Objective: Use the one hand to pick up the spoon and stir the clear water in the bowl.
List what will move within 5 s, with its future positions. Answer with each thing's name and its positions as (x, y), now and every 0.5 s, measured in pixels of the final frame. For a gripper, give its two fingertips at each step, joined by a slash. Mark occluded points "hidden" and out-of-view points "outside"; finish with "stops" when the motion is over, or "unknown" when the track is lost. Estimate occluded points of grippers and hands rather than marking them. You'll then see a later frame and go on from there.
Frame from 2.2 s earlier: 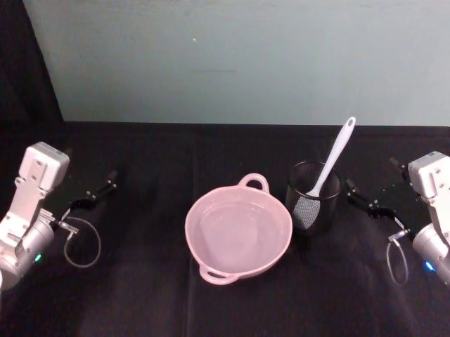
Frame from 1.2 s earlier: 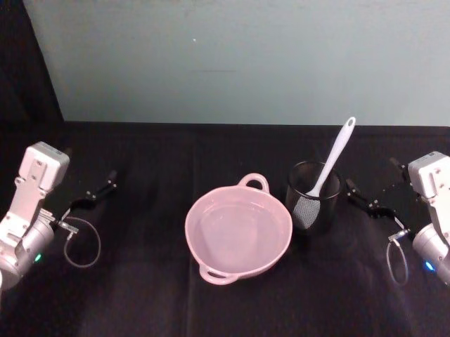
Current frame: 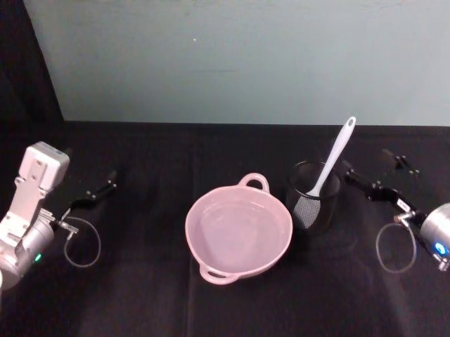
white silicone spatula: (324, 176) (324, 176) (324, 176) (324, 176) (324, 175) (325, 167) (328, 143) (331, 118) (332, 109) (331, 110) (294, 132)
robot's right gripper: (344, 168)/(382, 157) (329, 139)/(355, 145) (330, 129)/(347, 143) (327, 131)/(343, 138) (334, 133)/(341, 137) (338, 126)/(342, 126) (336, 89)/(340, 87) (335, 66)/(339, 63) stops

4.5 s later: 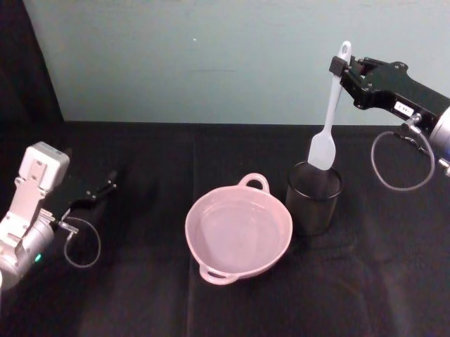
white silicone spatula: (331, 110) (294, 132) (258, 154) (238, 168) (245, 170) (251, 172) (242, 177) (221, 185) (220, 190) (223, 194) (224, 195)
robot's right gripper: (335, 67)/(339, 65) (335, 68)/(339, 65) (253, 106)/(257, 102) (227, 146)/(231, 142) (209, 161)/(213, 157) (229, 141)/(233, 137) (245, 154)/(249, 151) (216, 152)/(220, 149) (245, 132)/(249, 129) (257, 145)/(261, 143) (217, 158)/(220, 155)

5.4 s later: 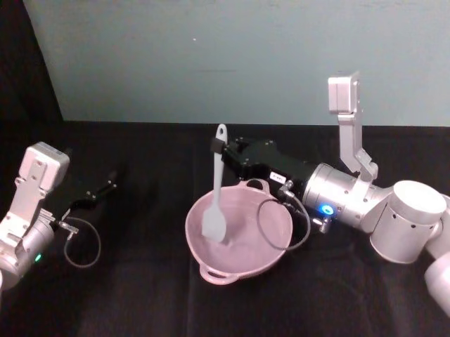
white silicone spatula: (217, 185) (259, 167) (245, 192) (242, 183) (237, 176) (226, 183) (214, 189) (238, 175) (257, 177) (243, 185) (219, 187)
robot's right gripper: (216, 145)/(219, 143) (261, 129)/(265, 127) (243, 155)/(247, 153) (212, 151)/(216, 148) (250, 135)/(254, 133) (247, 153)/(251, 150) (210, 154)/(213, 151) (237, 135)/(241, 133) (263, 137)/(267, 134) (221, 166)/(225, 163) (201, 156)/(205, 153)

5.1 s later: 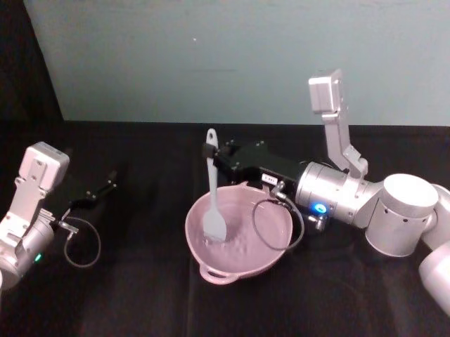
white silicone spatula: (214, 187) (255, 168) (240, 185) (216, 191) (230, 179) (256, 169) (244, 185) (219, 194) (244, 154) (300, 115) (322, 116)
robot's right gripper: (207, 151)/(210, 148) (253, 131)/(257, 129) (240, 150)/(244, 147) (205, 156)/(209, 153) (219, 140)/(223, 138) (261, 129)/(265, 127) (234, 154)/(238, 151) (207, 159)/(211, 156) (241, 113)/(245, 110) (309, 68)/(313, 66) (328, 73)/(333, 70)

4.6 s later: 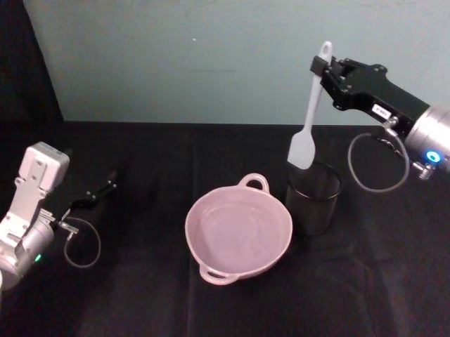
white silicone spatula: (311, 109) (324, 117) (323, 140) (321, 163) (320, 173) (323, 175) (326, 176) stops
robot's right gripper: (317, 67)/(322, 64) (330, 76)/(335, 73) (340, 101)/(344, 100) (331, 123)/(335, 122) (332, 132)/(335, 132) (332, 135)/(339, 135) (331, 141)/(348, 141) (331, 146)/(356, 145) (359, 168)/(391, 159) (377, 167)/(414, 151) (355, 182)/(390, 165)

